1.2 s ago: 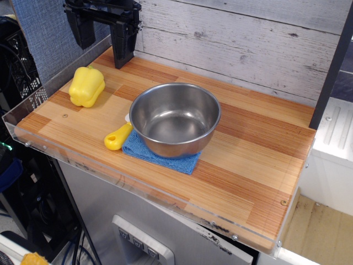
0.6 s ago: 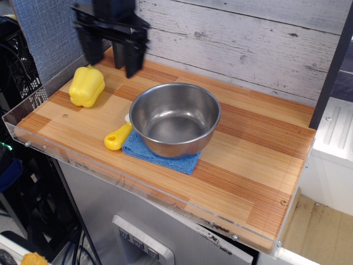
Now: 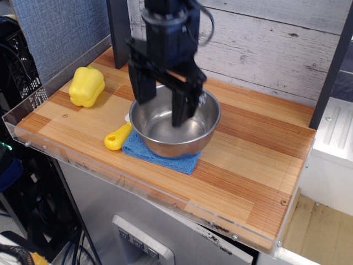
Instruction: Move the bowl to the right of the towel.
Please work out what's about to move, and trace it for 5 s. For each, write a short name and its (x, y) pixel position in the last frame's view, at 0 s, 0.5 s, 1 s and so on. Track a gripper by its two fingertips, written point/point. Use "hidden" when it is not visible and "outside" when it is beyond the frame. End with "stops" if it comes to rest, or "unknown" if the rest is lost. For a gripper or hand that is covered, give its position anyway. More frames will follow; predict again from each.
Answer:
steel bowl: (175, 119) (175, 119) (173, 120) (155, 119) (145, 104) (172, 98) (205, 110) (234, 120) (242, 123) (246, 125) (248, 128)
yellow-handled toy knife: (129, 123) (129, 123) (129, 123) (123, 123) (118, 122) stops
blue folded towel: (167, 138) (167, 138) (167, 138) (165, 138) (163, 138) (162, 138) (160, 137) stops
black robot gripper: (145, 102)/(180, 125) (164, 138)/(194, 161) (173, 143)/(192, 162) (166, 135)/(178, 147) (166, 113)/(175, 121) (194, 112)/(202, 119) (224, 128)/(232, 135) (250, 141)/(257, 149) (256, 146)/(263, 154) (259, 149)/(265, 157) (255, 134)/(270, 151)

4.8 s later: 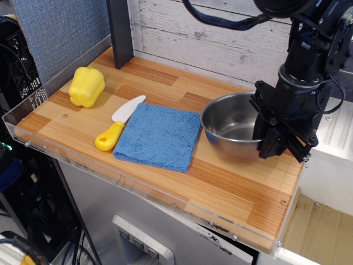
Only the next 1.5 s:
black robot gripper: (259, 149)/(266, 158) (240, 99)/(266, 123) (180, 32)/(218, 51) (117, 13)/(156, 27)

